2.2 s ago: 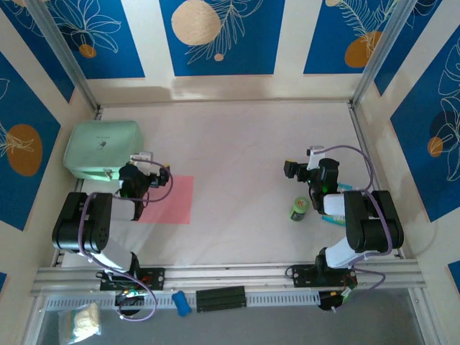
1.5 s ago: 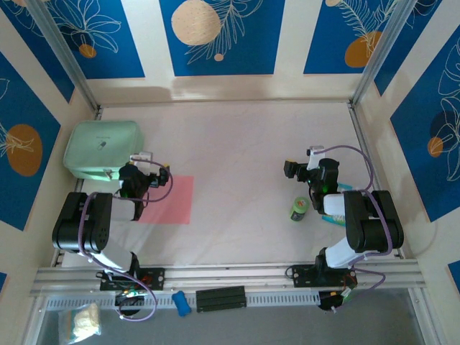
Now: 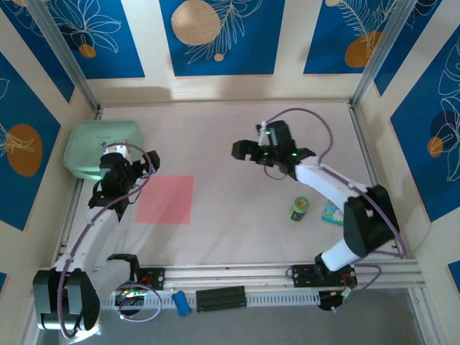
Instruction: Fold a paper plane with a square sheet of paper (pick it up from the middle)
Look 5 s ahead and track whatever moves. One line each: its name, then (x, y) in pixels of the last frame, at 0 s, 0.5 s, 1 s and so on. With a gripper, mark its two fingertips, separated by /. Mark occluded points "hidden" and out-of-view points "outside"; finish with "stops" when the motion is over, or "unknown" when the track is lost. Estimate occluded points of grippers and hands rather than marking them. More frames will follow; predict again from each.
pink paper sheet: (165, 199) (165, 199) (175, 195) (217, 183) (230, 181) stops
robot's left gripper: (130, 162)/(153, 154) (124, 167)/(148, 158) (123, 168)/(147, 159) (128, 167)/(152, 159) (157, 165)/(179, 159) (207, 169)/(231, 171) (223, 175)/(245, 181) (222, 177)/(242, 183) (223, 179)/(241, 184) (223, 180)/(240, 184) (224, 180)/(237, 183)
robot's right gripper: (235, 151)/(254, 154) (181, 191)/(193, 188) (177, 199)/(189, 196) (230, 183)/(242, 183) (241, 163)/(254, 164) (273, 152)/(293, 159) (276, 150)/(296, 158) stops

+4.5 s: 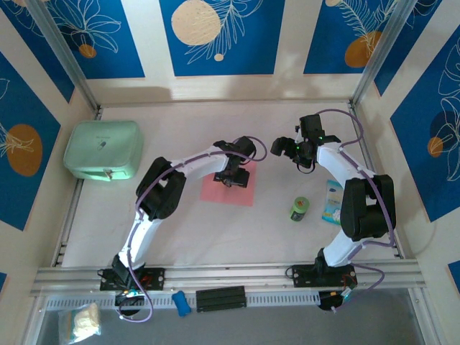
robot's left gripper: (223, 180)/(240, 184) (224, 180)/(237, 183) (232, 170)/(237, 170) (221, 178)/(227, 176) (213, 186)/(221, 185) (213, 186)/(221, 185) (208, 185)/(221, 182) (204, 188)/(217, 185) (204, 189)/(216, 187) stops
robot's right gripper: (276, 152)/(297, 160) (277, 152)/(297, 160) (278, 151)/(297, 160) (263, 152)/(279, 158) (246, 170)/(253, 173) (232, 182)/(233, 183) (233, 186)/(234, 186) (232, 186)/(234, 187) (241, 169)/(244, 171) (247, 172)/(251, 174) (247, 172)/(251, 174)

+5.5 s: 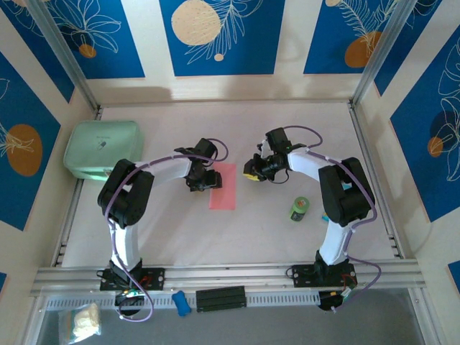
robot's left gripper: (203, 191)/(217, 189) (203, 191)/(217, 189) (203, 191)/(217, 189) (203, 191)/(217, 189) (204, 188)/(219, 187) (218, 176)/(224, 175) (225, 185)/(227, 185) (218, 188)/(220, 187) (204, 185)/(206, 185) (216, 192)/(218, 191) (208, 197)/(209, 197)
robot's right gripper: (245, 174)/(248, 176) (241, 177)/(244, 179) (233, 182)/(234, 183) (232, 184)/(232, 184) stops

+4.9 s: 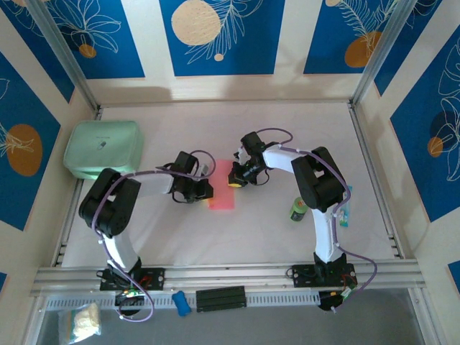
robot's left gripper: (210, 197)/(212, 196) (213, 191)/(215, 190) (211, 203)/(213, 203) (201, 212)/(203, 211) (217, 183)/(218, 182) (212, 184)/(214, 183) (208, 178)/(209, 177) (214, 177)/(215, 177) (198, 172)/(199, 171) (213, 175)/(215, 174) (208, 174)/(209, 173)

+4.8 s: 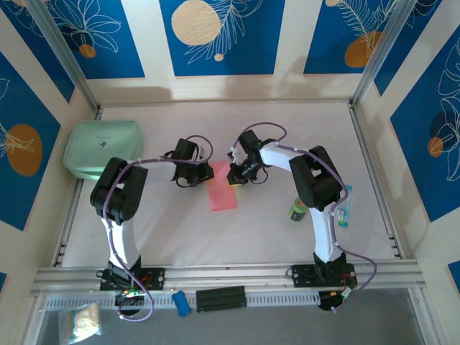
robot's left gripper: (211, 177)/(213, 176) (200, 170)/(201, 170) (209, 167)/(210, 167) (208, 168)/(209, 167) (195, 161)/(198, 160) (209, 174)/(211, 174) stops
robot's right gripper: (231, 186)/(231, 186) (231, 186)/(231, 186) (231, 186)/(231, 186) (232, 185)/(232, 185) (232, 187)/(232, 187) (232, 186)/(232, 186) (227, 177)/(227, 177) (213, 188)/(213, 188) (212, 190)/(212, 190) (217, 201)/(217, 201) (224, 215)/(224, 215)

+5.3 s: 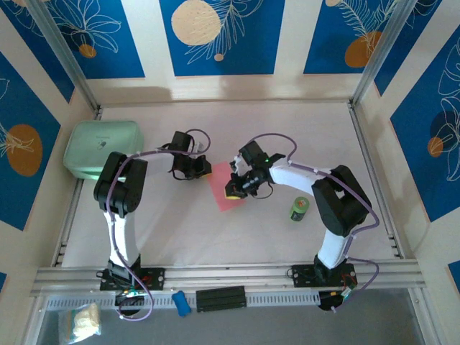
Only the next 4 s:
robot's left gripper: (210, 173)/(211, 172) (205, 160)/(212, 156) (212, 177)/(219, 172) (216, 172)/(221, 168) (215, 175)/(220, 171) stops
robot's right gripper: (227, 196)/(227, 196) (232, 188)/(234, 188) (232, 191)/(232, 191) (230, 179)/(236, 182) (237, 192)/(244, 195) (237, 199)/(244, 202) (238, 200)/(242, 202) (236, 199)/(239, 200) (237, 195)/(239, 196)

